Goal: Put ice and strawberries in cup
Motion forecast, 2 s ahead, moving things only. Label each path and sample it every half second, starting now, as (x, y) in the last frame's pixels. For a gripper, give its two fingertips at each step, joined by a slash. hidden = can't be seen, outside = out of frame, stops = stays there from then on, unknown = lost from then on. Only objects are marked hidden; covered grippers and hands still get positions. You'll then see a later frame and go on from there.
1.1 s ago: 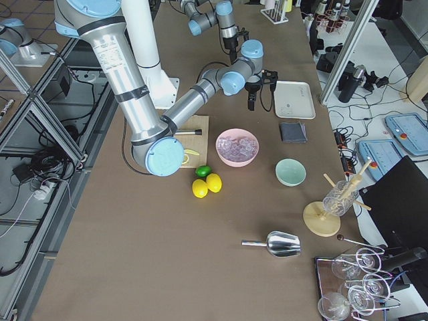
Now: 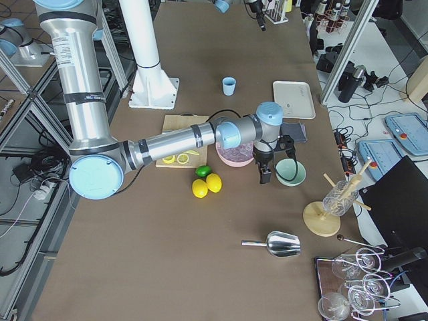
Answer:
robot's left gripper: (263, 23)/(263, 30) (260, 5)/(257, 14) outside outside outside
robot's right gripper: (257, 166)/(262, 184) (253, 203)/(257, 225) (251, 211)/(254, 235) (257, 204)/(260, 228) (257, 204)/(260, 228)

